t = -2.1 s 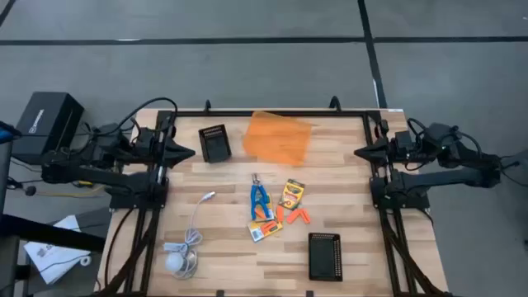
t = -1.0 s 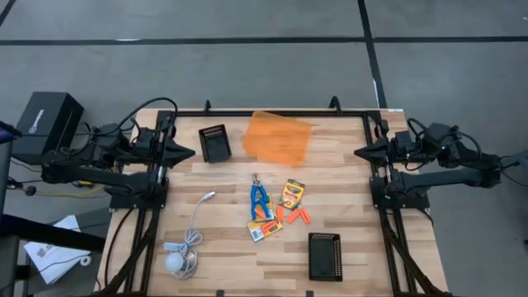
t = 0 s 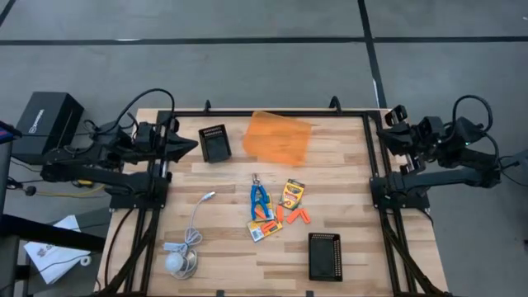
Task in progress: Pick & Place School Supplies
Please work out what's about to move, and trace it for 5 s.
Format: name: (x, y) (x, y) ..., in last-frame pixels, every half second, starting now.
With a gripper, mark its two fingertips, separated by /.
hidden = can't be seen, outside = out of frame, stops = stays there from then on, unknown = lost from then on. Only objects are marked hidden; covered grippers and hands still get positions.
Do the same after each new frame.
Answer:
robot's left gripper: (200, 143)/(200, 143) (211, 137)/(211, 137) (216, 137)/(216, 137) (224, 133)/(224, 133) (245, 149)/(246, 154) (251, 180)/(253, 183) (253, 188)/(257, 191) stops
robot's right gripper: (375, 132)/(375, 132) (375, 119)/(375, 119) (377, 116)/(377, 116) (380, 114)/(380, 114) (350, 118)/(350, 115) (351, 107)/(355, 102) (352, 107)/(356, 100) stops

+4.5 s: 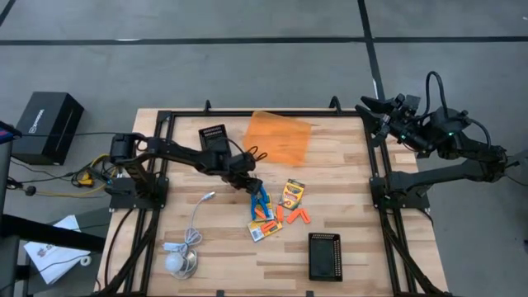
blue-handled pliers: (258, 189) (258, 185) (258, 178) (254, 159) (232, 144) (218, 138) (214, 146) (214, 141) (214, 142) (213, 145) (212, 148)
orange foam dart: (261, 214) (253, 216) (248, 218) stops
robot's left gripper: (251, 188)/(259, 191) (253, 191)/(259, 193) (257, 181)/(259, 181) (255, 156)/(256, 157) (227, 142)/(229, 143) (212, 139)/(214, 139) (213, 148)/(215, 148) (212, 143)/(214, 143) (213, 142)/(215, 142) (211, 140)/(220, 141) (227, 140)/(235, 142)

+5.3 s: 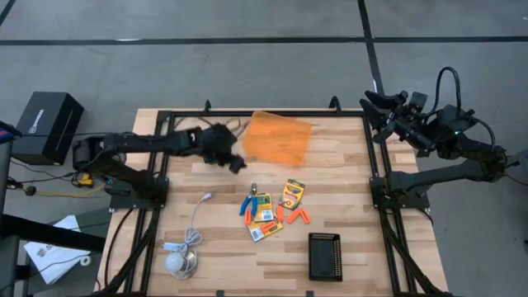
blue-handled pliers: (250, 200) (250, 200) (250, 200) (250, 200) (249, 200) (252, 196) (246, 164) (230, 150) (214, 137) (214, 144) (214, 147)
robot's left gripper: (241, 162)/(247, 166) (242, 196)/(249, 200) (244, 200)/(252, 204) (243, 200)/(249, 204) (246, 200)/(247, 201) (250, 194)/(251, 195) (238, 161)/(240, 161) (219, 142)/(220, 142) (212, 140)/(213, 141) (210, 147)/(212, 147) (211, 146)/(216, 147)

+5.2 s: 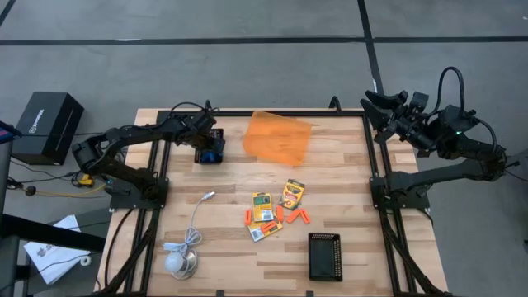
robot's left gripper: (210, 146)/(216, 147) (215, 138)/(221, 139) (230, 132)/(234, 133) (264, 162)/(263, 166) (265, 183)/(265, 189) (256, 186)/(256, 192) (255, 186)/(256, 190) (254, 189)/(255, 194) (255, 190)/(256, 195) (254, 196)/(255, 201) (257, 199)/(258, 200)
robot's right gripper: (360, 100)/(364, 93) (360, 100)/(364, 93) (358, 102)/(363, 94) (341, 121)/(343, 115) (316, 153)/(321, 147) (306, 152)/(311, 147) (306, 150)/(310, 145) stops

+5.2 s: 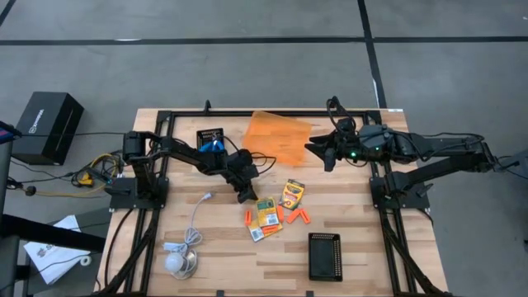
yellow crayon box: (266, 212) (275, 212) (285, 180) (287, 144) (281, 131) (281, 142) (279, 147) stops
robot's left gripper: (258, 200)/(258, 200) (265, 201)/(265, 201) (280, 178)/(280, 178) (281, 139)/(281, 139) (274, 126)/(274, 126) (277, 136)/(278, 136) (273, 116)/(273, 119) (267, 125)/(265, 129) (283, 156)/(283, 157) (284, 158)/(285, 159) (274, 159)/(275, 160)
robot's right gripper: (305, 145)/(310, 139) (304, 139)/(308, 133) (304, 137)/(308, 132) (304, 134)/(307, 128) (304, 132)/(307, 126) (304, 132)/(307, 126) (305, 126)/(309, 119) stops

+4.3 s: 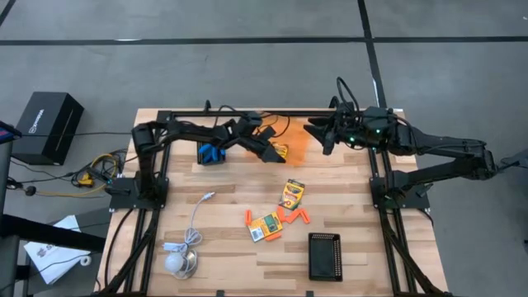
yellow crayon box: (278, 150) (278, 148) (277, 145) (275, 139) stops
robot's left gripper: (285, 160)/(286, 161) (278, 156)/(280, 158) (270, 154)/(272, 156) (270, 140)/(272, 141) (274, 197)/(273, 201) (270, 210)/(270, 214) (271, 208)/(270, 212) (274, 208)/(274, 212) (280, 220)/(280, 224) (273, 219)/(272, 223) (269, 208)/(268, 212)

